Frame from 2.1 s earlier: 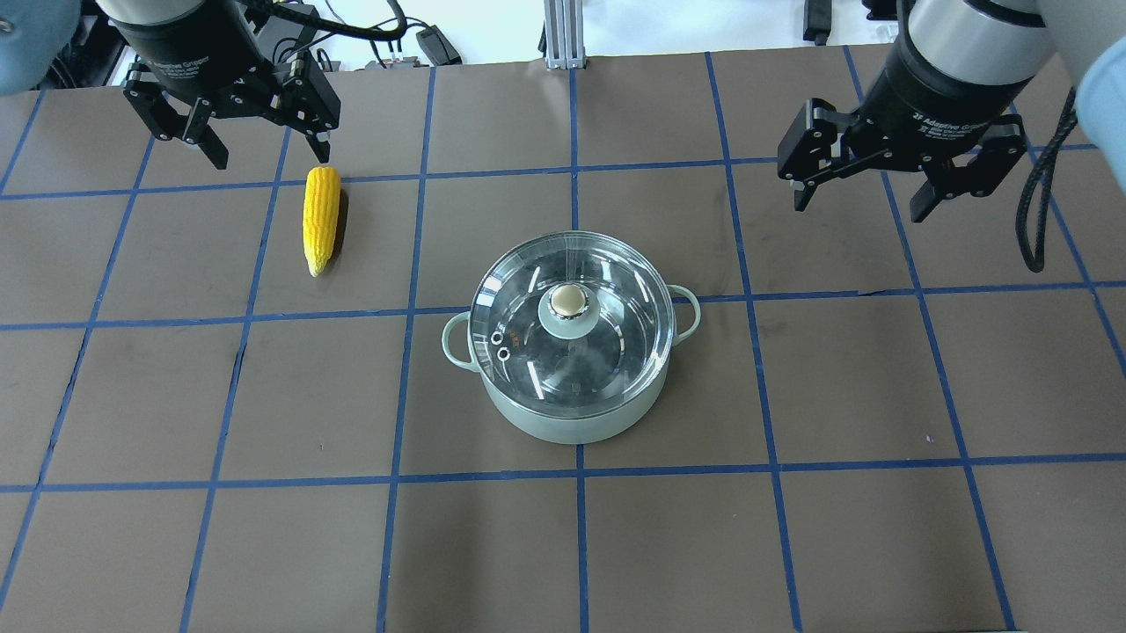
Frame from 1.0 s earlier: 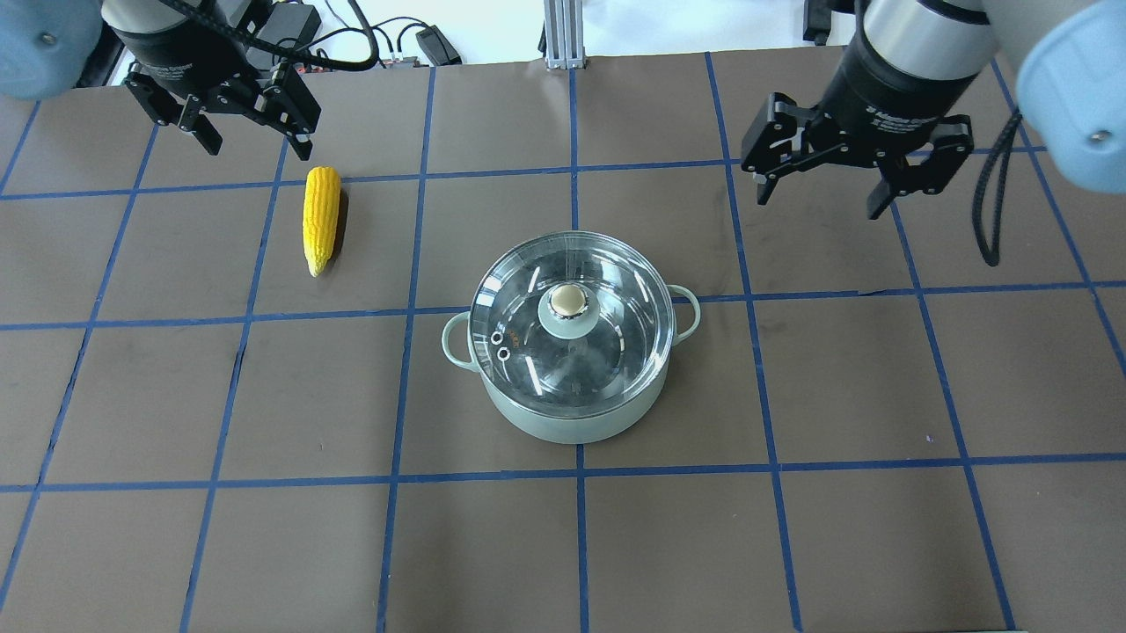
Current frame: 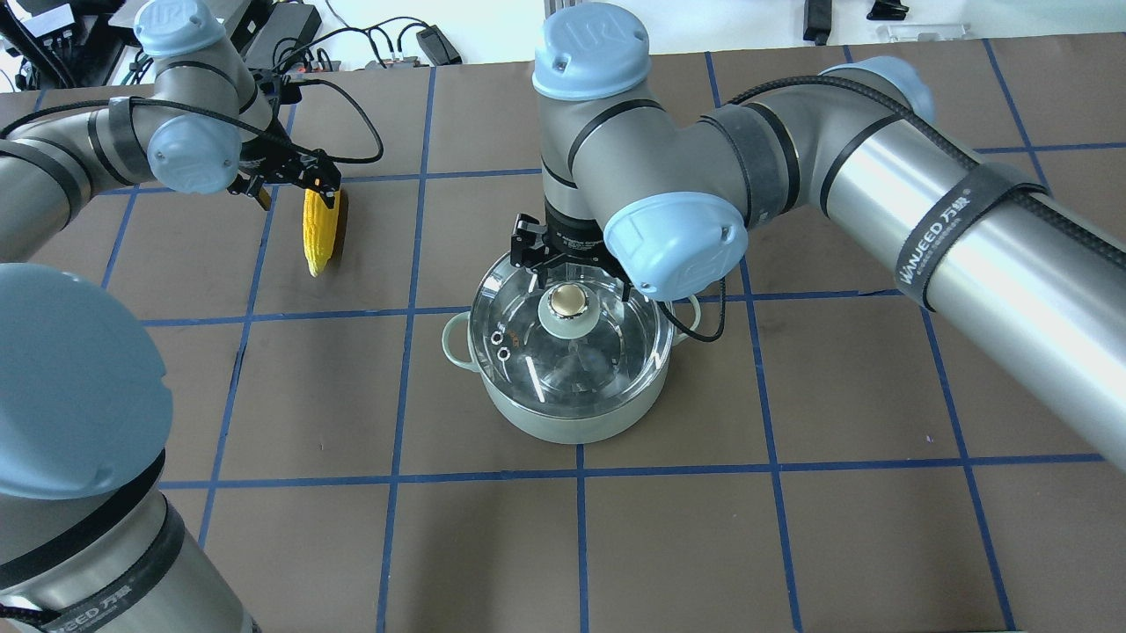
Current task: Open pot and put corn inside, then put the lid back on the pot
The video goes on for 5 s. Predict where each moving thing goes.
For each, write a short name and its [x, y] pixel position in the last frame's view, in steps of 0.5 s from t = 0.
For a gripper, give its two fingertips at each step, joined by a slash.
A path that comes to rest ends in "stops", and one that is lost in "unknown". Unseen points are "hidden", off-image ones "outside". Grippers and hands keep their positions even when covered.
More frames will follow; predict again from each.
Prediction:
yellow corn cob: [320, 220] [320, 220] [320, 220] [314, 213] [323, 185] [441, 202] [539, 265] [552, 291] [565, 316] [573, 334] [570, 334]
glass pot lid with knob: [570, 324] [570, 324] [575, 323] [585, 311] [675, 259] [775, 236] [790, 239] [799, 240] [808, 240] [796, 246] [707, 267]
robot's left gripper: [271, 205]/[329, 203] [285, 212]/[341, 206] [302, 219]/[348, 214] [303, 207]/[330, 204] [311, 172]/[336, 170] [437, 180]/[463, 177] [534, 253]/[561, 251] [543, 299]/[568, 298] [524, 298]/[586, 293] [489, 256]/[563, 249] [356, 180]/[435, 171]
robot's right gripper: [549, 282]/[625, 295] [544, 298]/[616, 309] [558, 302]/[598, 308] [560, 287]/[601, 292] [645, 234]/[694, 240] [762, 206]/[814, 214] [774, 210]/[827, 218] [794, 210]/[848, 214] [800, 211]/[854, 215] [794, 213]/[848, 217] [690, 243]/[739, 248]

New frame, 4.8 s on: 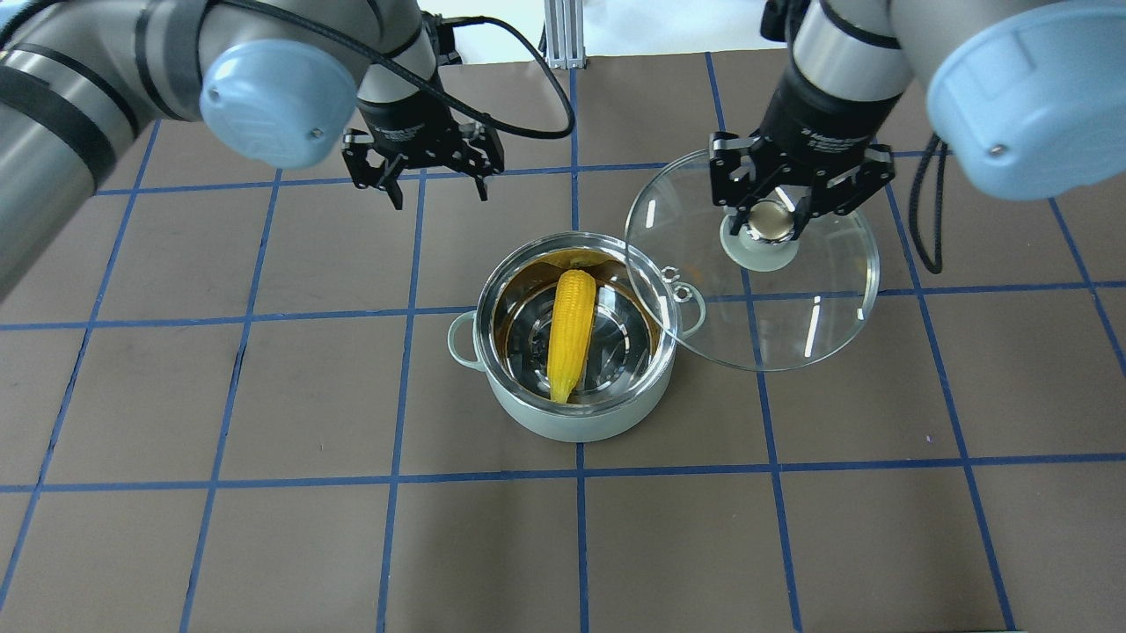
glass pot lid with knob: [751, 257] [617, 287] [591, 302] [578, 310] [579, 311] [579, 313] [575, 315] stops
robot's left gripper: [401, 202]/[478, 193] [293, 158]/[376, 146] [276, 157]/[362, 144] [275, 161]/[362, 148] [276, 167]/[362, 154] [275, 168]/[361, 156] [275, 169]/[361, 156] [277, 173]/[363, 160] [278, 175]/[364, 163] [262, 173]/[349, 164] [255, 172]/[344, 164]
robot's right gripper: [743, 227]/[794, 232] [604, 262]/[649, 266] [564, 276]/[606, 280] [560, 283]/[601, 287] [561, 285]/[601, 289] [561, 287]/[601, 291] [554, 292]/[595, 295] [559, 292]/[599, 296] [558, 294]/[598, 298] stops

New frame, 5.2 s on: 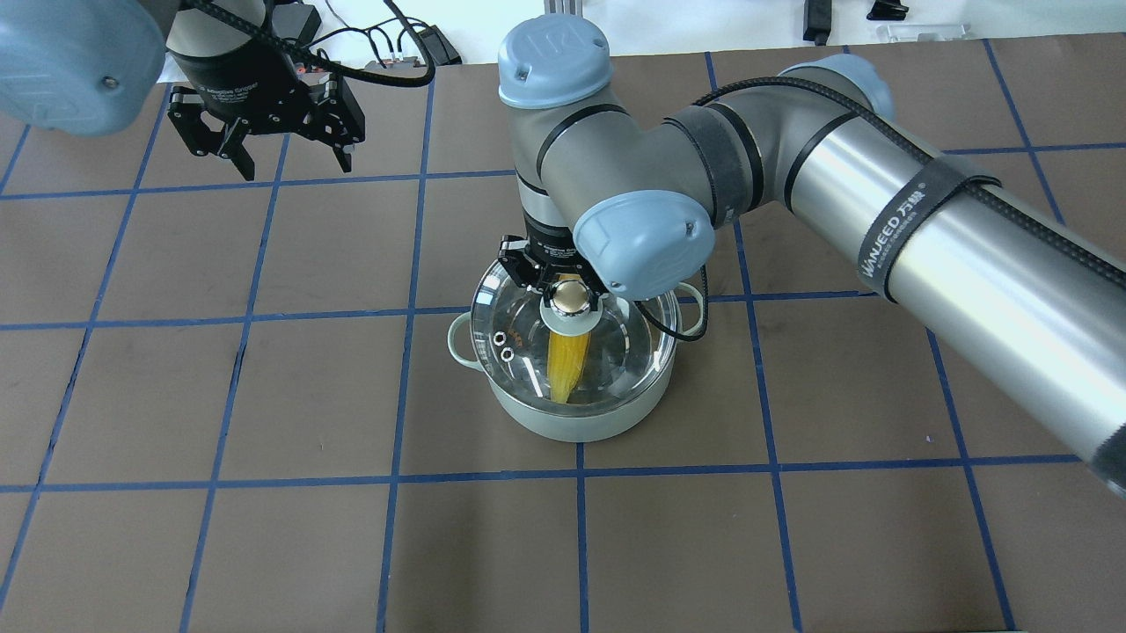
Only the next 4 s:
robot's right gripper: [553, 302]/[593, 306] [553, 302]/[593, 305] [555, 302]/[596, 304] [552, 301]/[596, 304] [547, 276]/[625, 283] [577, 244]/[659, 252] [703, 184]/[799, 194] [745, 168]/[847, 174] [752, 172]/[854, 177]

